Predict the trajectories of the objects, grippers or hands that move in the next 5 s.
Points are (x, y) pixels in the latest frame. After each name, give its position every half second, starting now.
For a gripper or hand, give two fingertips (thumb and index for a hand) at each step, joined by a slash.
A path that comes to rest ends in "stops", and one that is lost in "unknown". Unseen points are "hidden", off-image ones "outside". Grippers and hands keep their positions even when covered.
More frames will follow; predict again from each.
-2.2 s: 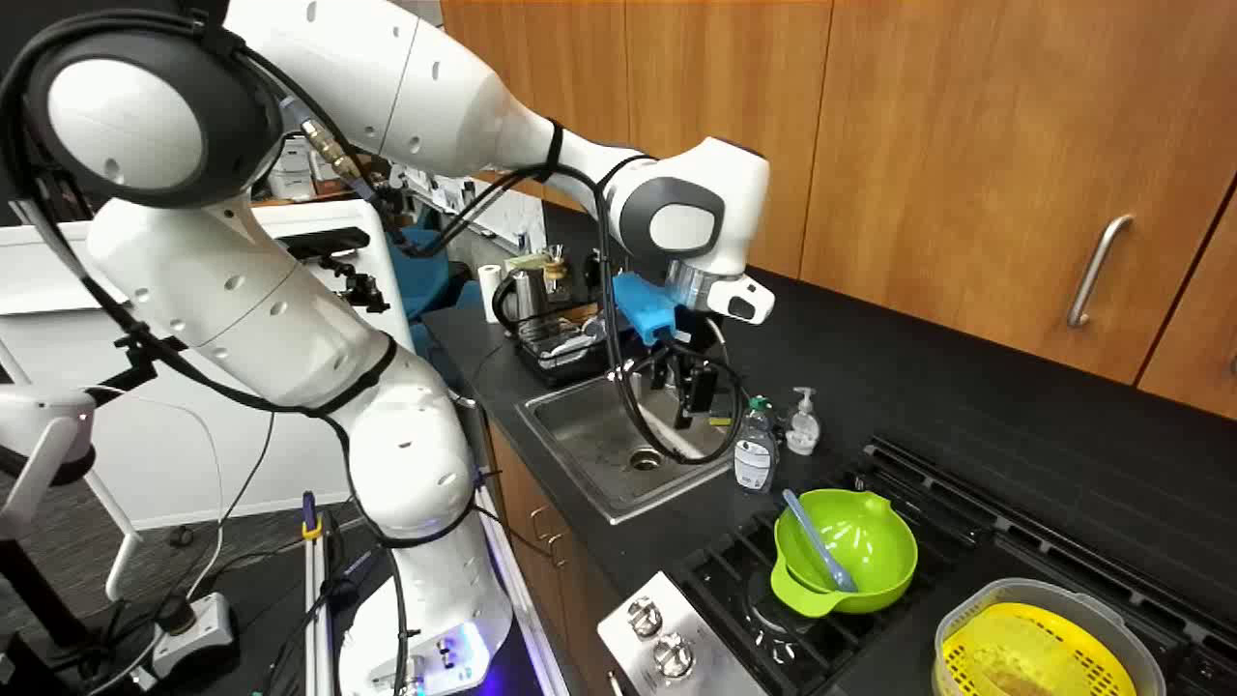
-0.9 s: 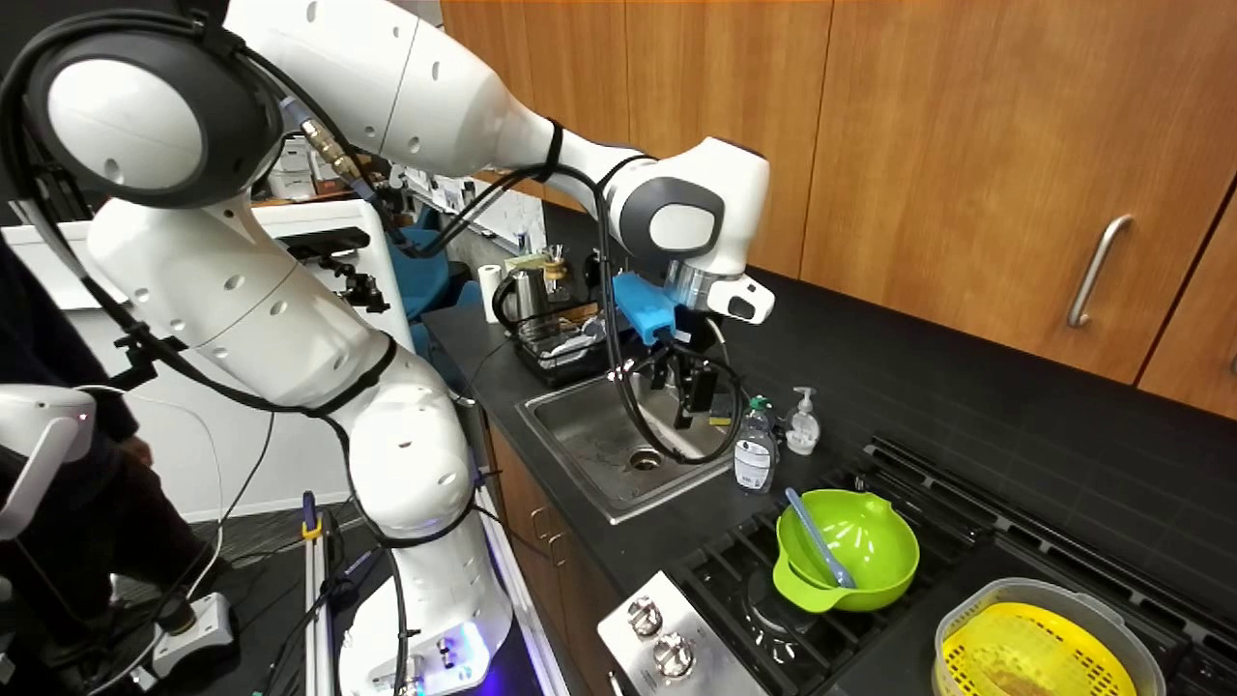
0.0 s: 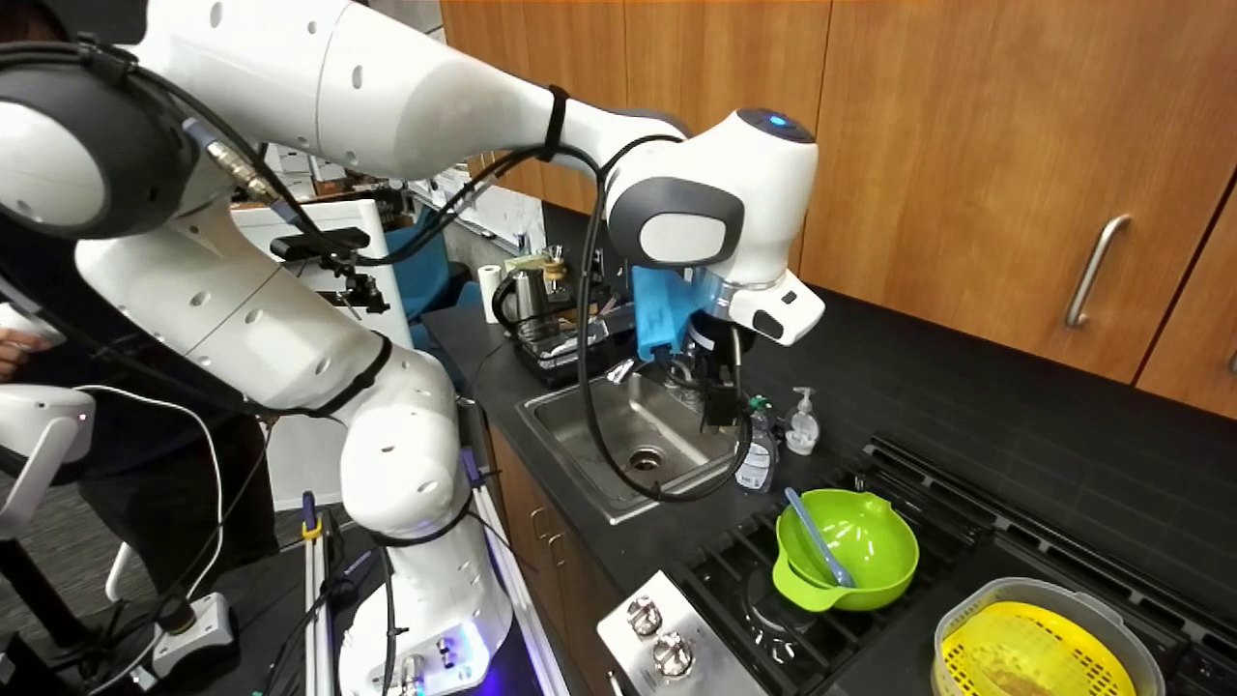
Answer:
hand on the left: (39, 336)/(50, 346) (133, 387)/(152, 397) outside (141, 331)/(166, 338) (172, 344)/(200, 353) (177, 356)/(207, 369) (162, 367)/(195, 385) (162, 369)/(195, 388) (164, 393)/(189, 415) (157, 423)/(183, 449) (127, 441)/(146, 468)
gripper: (708, 430)/(698, 380) (764, 402)/(763, 344) (843, 425)/(853, 366) (859, 450)/(881, 389) (865, 447)/(890, 385) (925, 472)/(971, 409) (961, 553)/(1024, 495) (963, 565)/(1032, 515) (939, 556)/(1008, 512) (969, 570)/(1040, 532) (993, 607)/(1070, 581)

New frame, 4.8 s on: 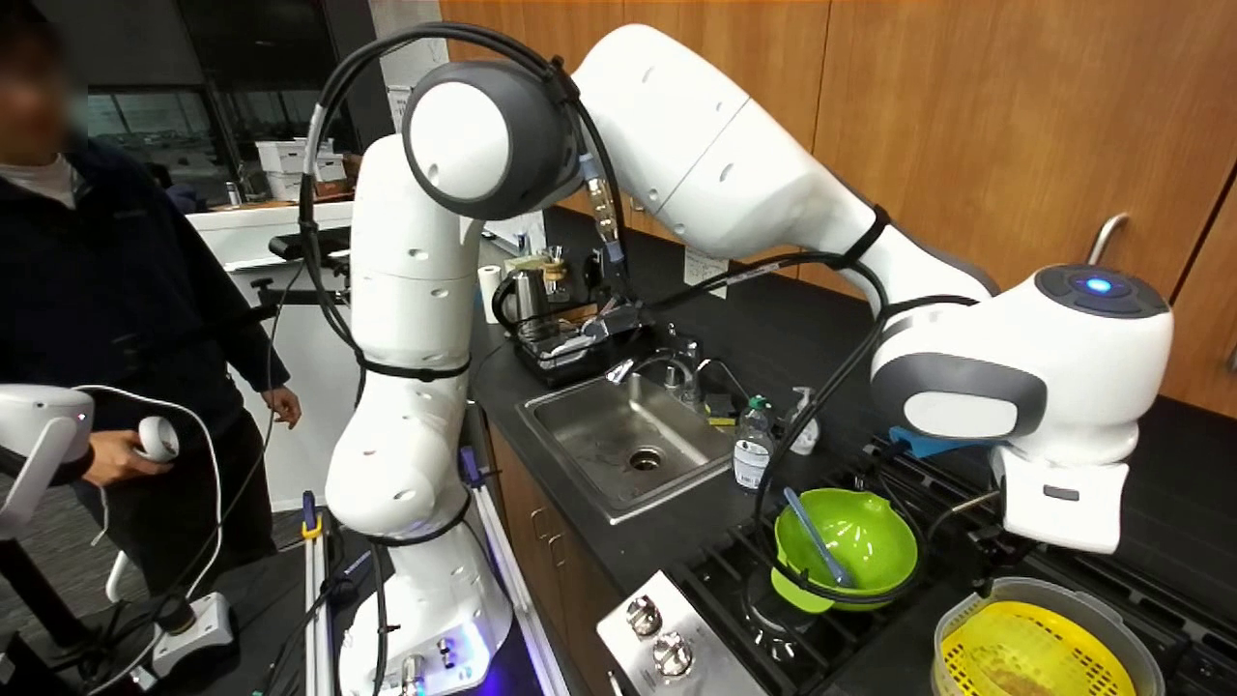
hand on the left: (145, 441)/(168, 466) (111, 435)/(127, 464) (120, 412)/(134, 442) (119, 398)/(131, 424) (136, 356)/(157, 378) (153, 315)/(183, 333) (134, 293)/(173, 306) (69, 287)/(113, 296) (43, 295)/(82, 307) (50, 315)/(76, 336) (60, 329)/(83, 352)
hand on the right: (274, 412)/(288, 427) (275, 418)/(289, 433) (279, 419)/(292, 434) (281, 416)/(295, 431) (285, 417)/(298, 433) (290, 419)/(302, 434) (291, 421)/(301, 437) (274, 425)/(284, 442) (269, 431)/(279, 448) (274, 439)/(285, 455) (275, 440)/(286, 456)
gripper: (982, 589)/(1056, 558) (995, 640)/(1082, 623) (984, 620)/(1081, 622) (986, 581)/(1086, 595) (943, 598)/(1030, 589) (890, 591)/(957, 560) (880, 598)/(936, 563) outside/(903, 675) outside outside outside

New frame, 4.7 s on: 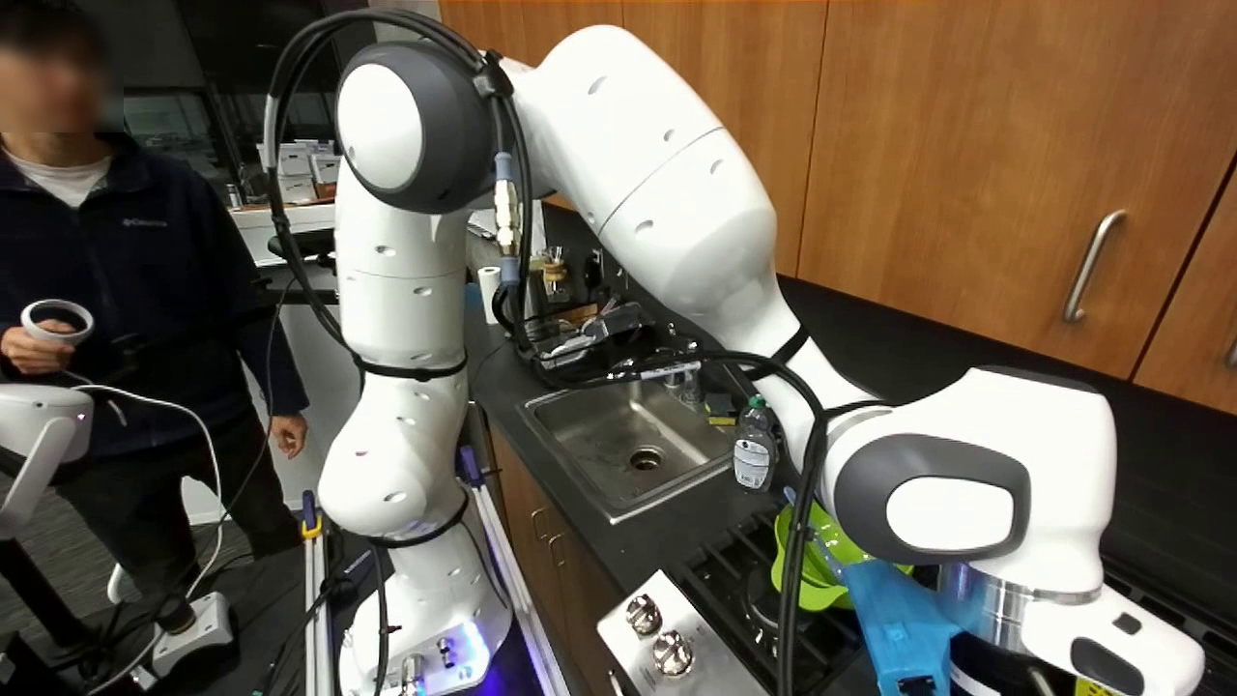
hand on the left: (54, 325)/(73, 350) (65, 333)/(91, 355) (76, 342)/(108, 359) (85, 351)/(122, 364) (42, 362)/(73, 376) (25, 360)/(53, 374) (65, 351)/(93, 365) (104, 348)/(124, 365) (115, 357)/(146, 379) (119, 369)/(155, 394) (123, 392)/(155, 412)
gripper: outside outside outside/(1067, 679) (1153, 667)/(1039, 620) (1064, 630)/(969, 591) (1087, 654)/(984, 601) outside/(1017, 659) (1139, 680)/(1009, 623) (1121, 642)/(999, 597) (1109, 639)/(992, 594) (1095, 635)/(985, 593)

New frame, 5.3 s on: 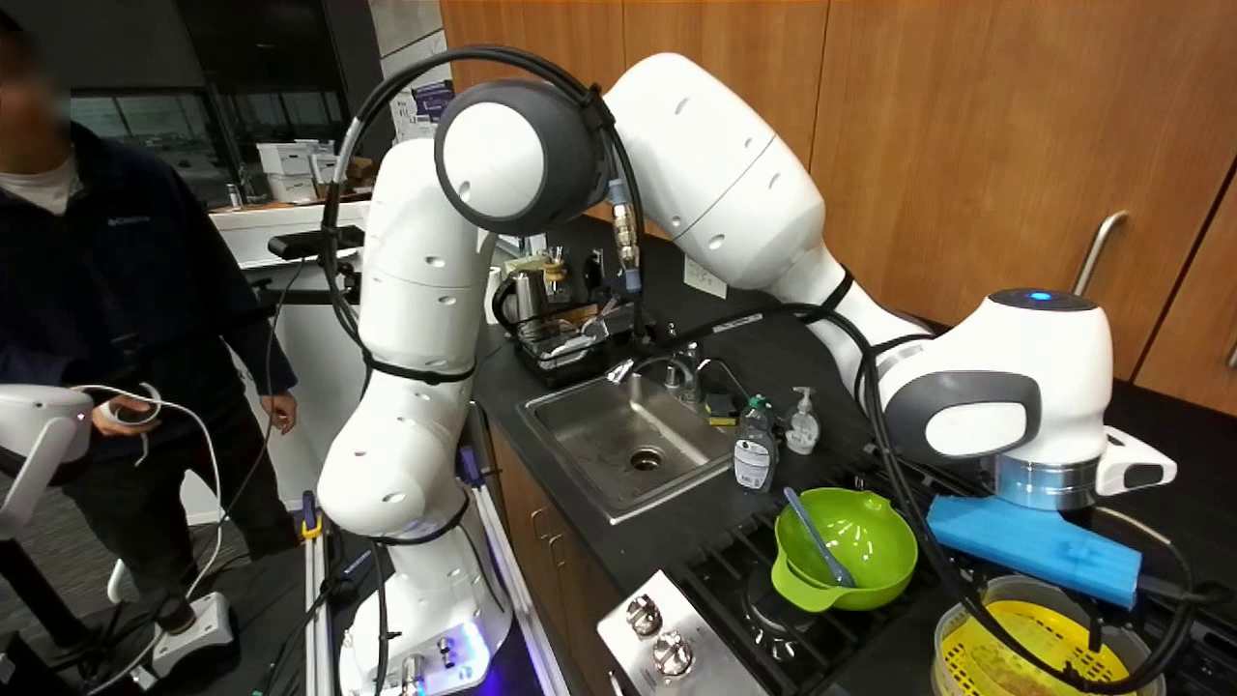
hand on the left: (126, 408)/(155, 423) (97, 346)/(129, 367) (97, 309)/(133, 329) (35, 308)/(72, 330) (44, 307)/(82, 327) (63, 312)/(101, 331) (66, 319)/(104, 338) (69, 326)/(106, 346) (65, 331)/(102, 350) (59, 336)/(97, 355) (54, 340)/(93, 360)
gripper: (1093, 643)/(985, 601) (1094, 675)/(989, 629) (1085, 678)/(982, 632) (1061, 673)/(966, 628) outside/(1000, 688) outside/(1021, 672) outside/(1027, 650) outside/(1015, 647) outside/(1019, 655) outside/(1031, 668) outside/(1061, 689)

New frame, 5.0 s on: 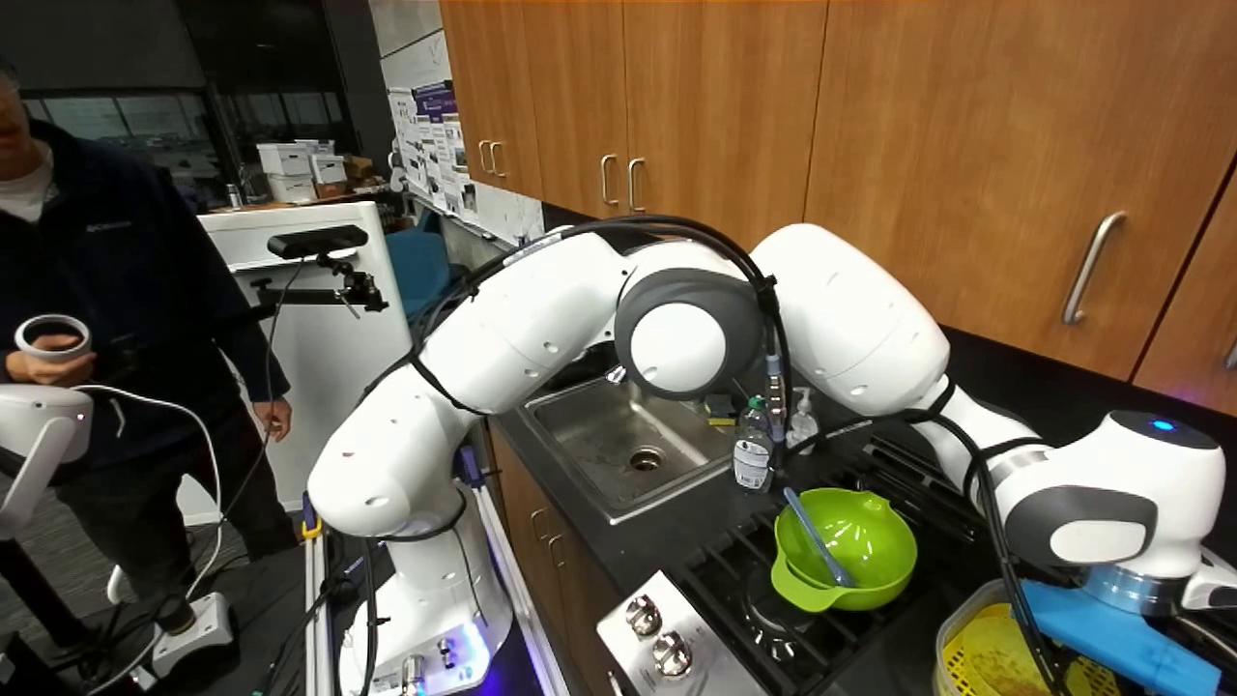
yellow sponge: (1019, 663) (1031, 663) (1041, 664) (1041, 670) (1031, 678) (1030, 686) stops
hand on the left: (54, 340)/(93, 360) (54, 331)/(92, 352) (51, 318)/(88, 339) (40, 289)/(76, 313) (25, 258)/(60, 282) (37, 244)/(72, 269) (45, 249)/(82, 272) (46, 262)/(83, 285) (47, 282)/(88, 300) (45, 303)/(91, 312) (52, 318)/(97, 320)
gripper: outside/(1061, 689) outside outside outside outside outside outside outside outside/(1033, 679) outside/(1042, 693) outside

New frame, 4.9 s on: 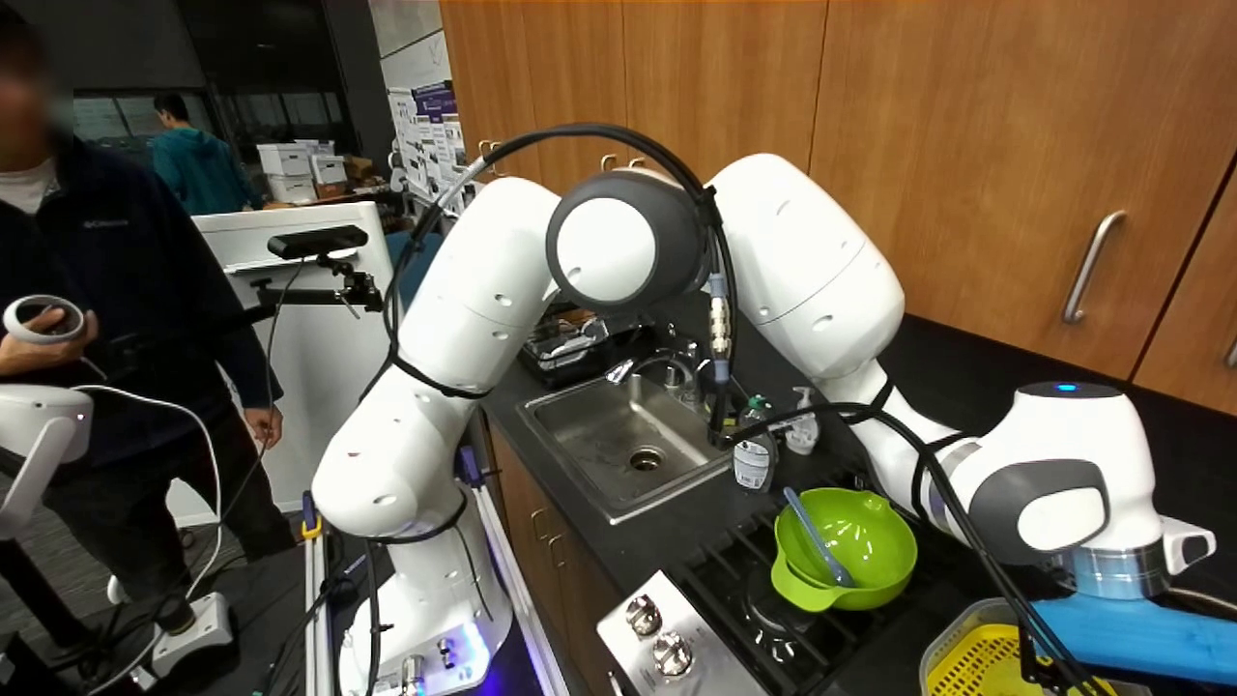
yellow sponge: (1028, 688) (1028, 688) (1028, 688) (1028, 688) (1028, 688) (1028, 688) (1028, 688) (1025, 688) (1028, 686) (1013, 683) (988, 679)
hand on the left: (46, 319)/(93, 321) (85, 312)/(126, 317) (101, 308)/(141, 315) (91, 313)/(132, 321) (86, 322)/(127, 330) (77, 333)/(116, 340) (73, 338)/(110, 346) (80, 336)/(116, 346) stops
gripper: outside outside (1188, 660)/(1102, 688) (1142, 664)/(1060, 685) (1125, 678)/(1043, 694) (1116, 685)/outside outside outside outside outside outside

